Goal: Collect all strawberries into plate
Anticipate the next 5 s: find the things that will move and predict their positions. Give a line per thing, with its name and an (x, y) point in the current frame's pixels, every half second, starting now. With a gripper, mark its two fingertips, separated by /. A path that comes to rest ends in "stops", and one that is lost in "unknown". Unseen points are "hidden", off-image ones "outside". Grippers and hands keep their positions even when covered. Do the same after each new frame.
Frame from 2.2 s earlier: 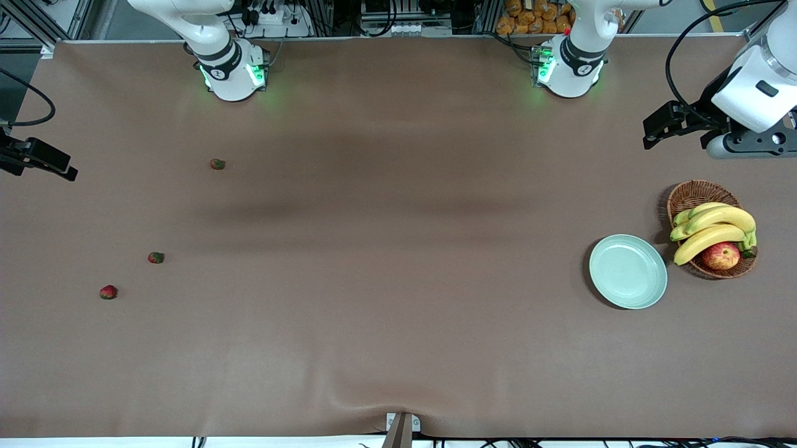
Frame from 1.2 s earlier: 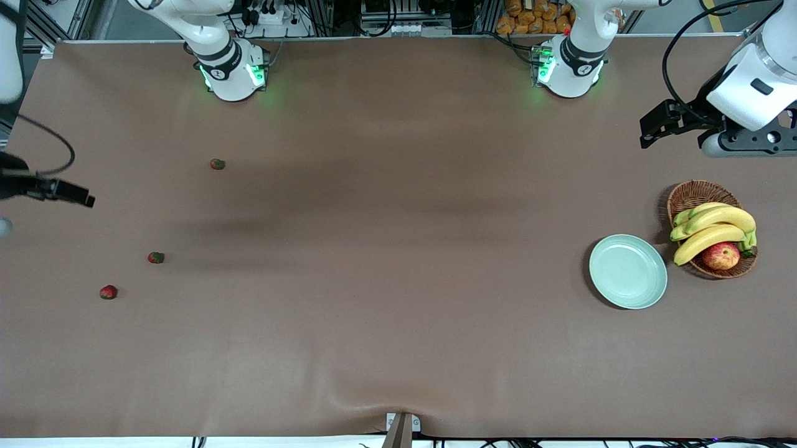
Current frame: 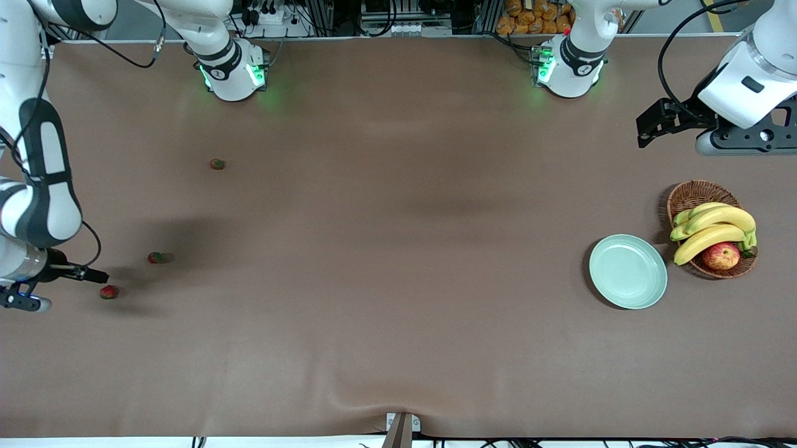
small red strawberry: (108, 292) (108, 292) (108, 292) hidden (131, 287) (173, 285) (256, 281) (330, 268) (391, 250) (426, 239) (423, 237)
robot's left gripper: (642, 144)/(696, 144) (647, 145)/(701, 144) (649, 146)/(703, 144) (651, 146)/(705, 144) (652, 146)/(705, 144) (667, 149)/(720, 145) stops
robot's right gripper: (71, 272)/(104, 279) (83, 287)/(114, 293) (92, 292)/(115, 296) (99, 297)/(111, 298) (107, 291)/(119, 293) (165, 284)/(174, 289) (253, 279)/(261, 288) (347, 270)/(354, 280) (405, 244)/(411, 254) (419, 236)/(426, 248) (404, 231)/(419, 259)

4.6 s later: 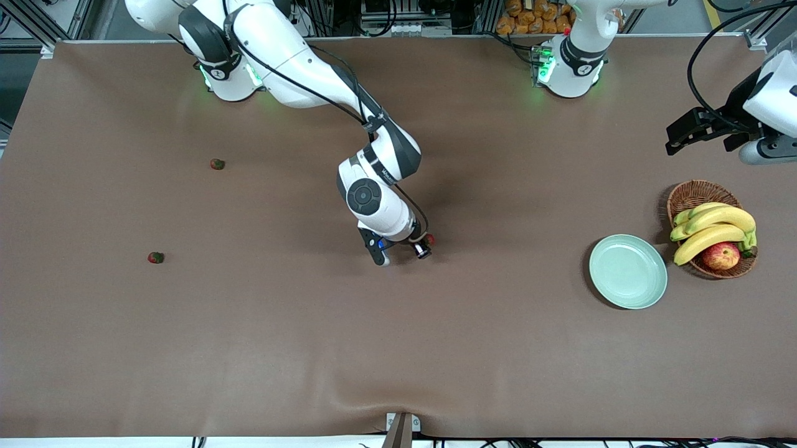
robot's left gripper: (670, 151)/(723, 147) (663, 156)/(716, 152) (626, 201)/(674, 200) (625, 208)/(672, 207) (636, 195)/(684, 193) (645, 197)/(693, 193) (649, 197)/(697, 193) (651, 197)/(698, 193) (652, 197)/(700, 192) (652, 197)/(700, 192) (535, 227)/(577, 227)
robot's right gripper: (418, 234)/(427, 250) (395, 235)/(411, 263) (328, 262)/(349, 289) (233, 273)/(262, 292) (135, 266)/(171, 272) (114, 261)/(149, 265) (141, 257)/(165, 261) (152, 257)/(164, 259) (168, 263)/(179, 266) (243, 268)/(253, 275) (339, 280)/(345, 291)

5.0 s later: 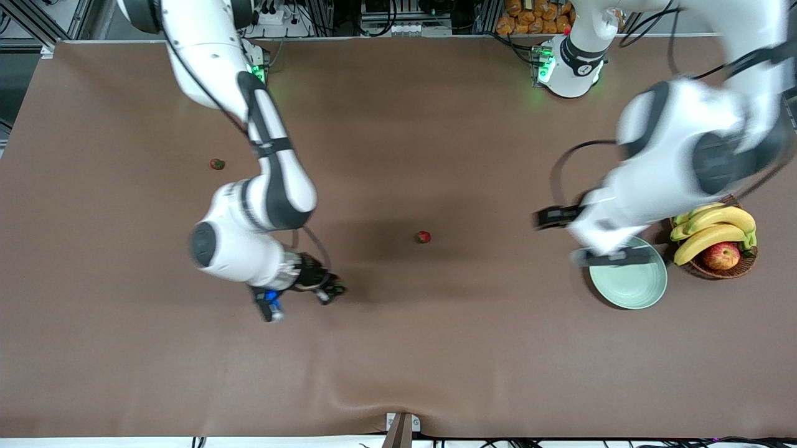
small red strawberry: (422, 236) (422, 236) (422, 236) (422, 236) hidden hidden hidden hidden hidden hidden (624, 277)
robot's left gripper: (543, 225)/(585, 224) (467, 245)/(505, 251) (472, 248)/(509, 255) (469, 248)/(506, 255) (427, 242)/(461, 251) (407, 235)/(437, 245) (404, 233)/(434, 242) (414, 237)/(427, 240) (433, 248)/(445, 249) (578, 290)/(591, 286) (626, 277)/(638, 273)
robot's right gripper: (334, 280)/(341, 290) (391, 284)/(397, 294) (413, 269)/(420, 281) (384, 269)/(401, 295) (311, 278)/(331, 305) (232, 278)/(257, 301) (182, 250)/(211, 263) (145, 227)/(175, 237) (172, 196)/(202, 202) (192, 179)/(219, 185) (200, 163)/(226, 169)

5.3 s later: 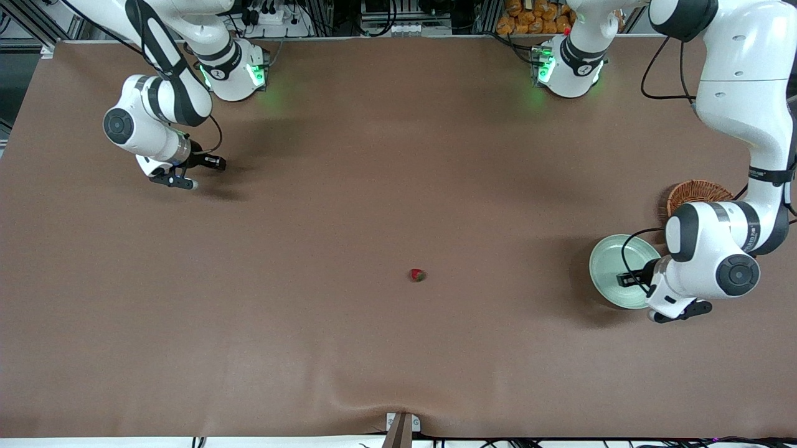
small red strawberry: (417, 275) (417, 275) (417, 275) hidden hidden hidden hidden hidden hidden hidden (618, 274)
small red strawberry: (217, 164) (217, 164) (214, 165) (216, 183) (225, 204) (254, 223) (306, 232) (368, 238) (403, 241) (413, 241) (423, 241)
robot's left gripper: (621, 279)/(641, 274) (509, 272)/(545, 274) (421, 271)/(455, 267) (404, 276)/(436, 271) (402, 274)/(431, 271) (408, 275)/(426, 273) (414, 284)/(425, 282) (552, 323)/(562, 316) (628, 285)/(638, 279) (615, 283)/(638, 270) (543, 283)/(573, 269)
robot's right gripper: (209, 164)/(223, 166) (210, 166)/(217, 167) (208, 168)/(215, 169) (204, 184)/(211, 186) (218, 205)/(225, 209) (244, 224)/(250, 229) (301, 234)/(307, 240) (368, 240)/(372, 247) (414, 237)/(417, 243) (416, 237)/(426, 254) (361, 249)/(375, 280)

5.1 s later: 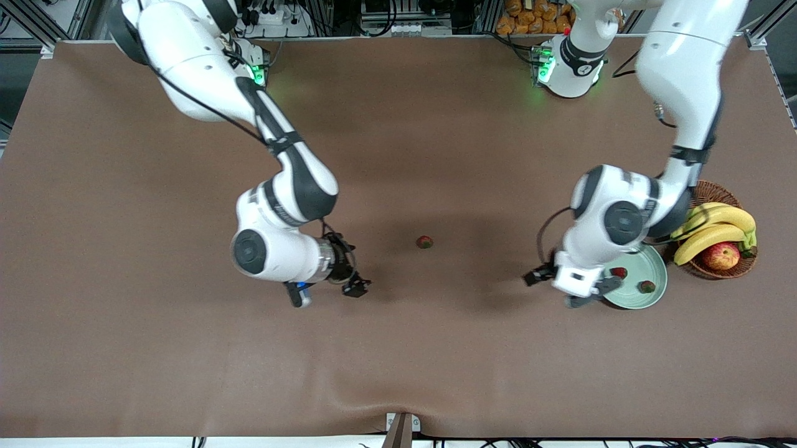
small red strawberry: (425, 241) hidden hidden hidden hidden hidden hidden hidden (604, 248) (606, 255) (604, 260)
robot's left gripper: (530, 282)/(560, 268) (422, 256)/(451, 240) (418, 254)/(449, 245) (412, 247)/(443, 241) (410, 243)/(439, 239) (417, 243)/(428, 241) (464, 272)/(474, 266) (589, 282)/(598, 274) (614, 268)/(625, 259) (638, 269)/(674, 250) (653, 202)/(701, 194)
robot's right gripper: (353, 250)/(368, 282) (283, 259)/(305, 287) (185, 268)/(213, 288) (106, 234)/(144, 243) (101, 177)/(141, 184) (81, 185)/(122, 192) stops

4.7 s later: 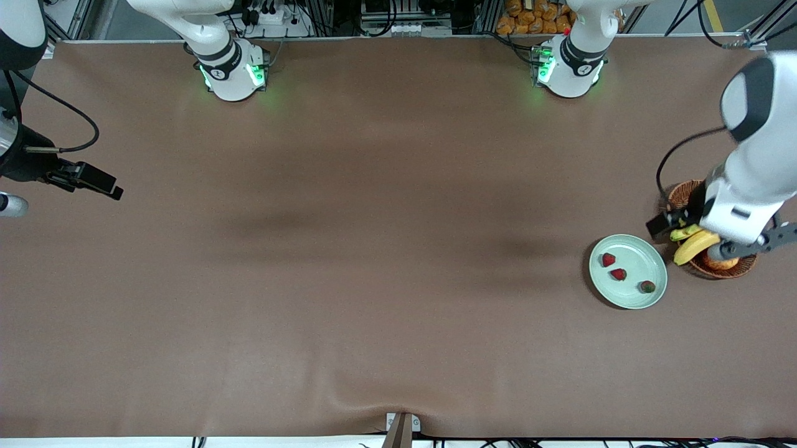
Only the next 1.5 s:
robot's left gripper: (653, 238)/(697, 224) (634, 171)/(686, 168) (643, 139)/(697, 141) (645, 127)/(700, 130)

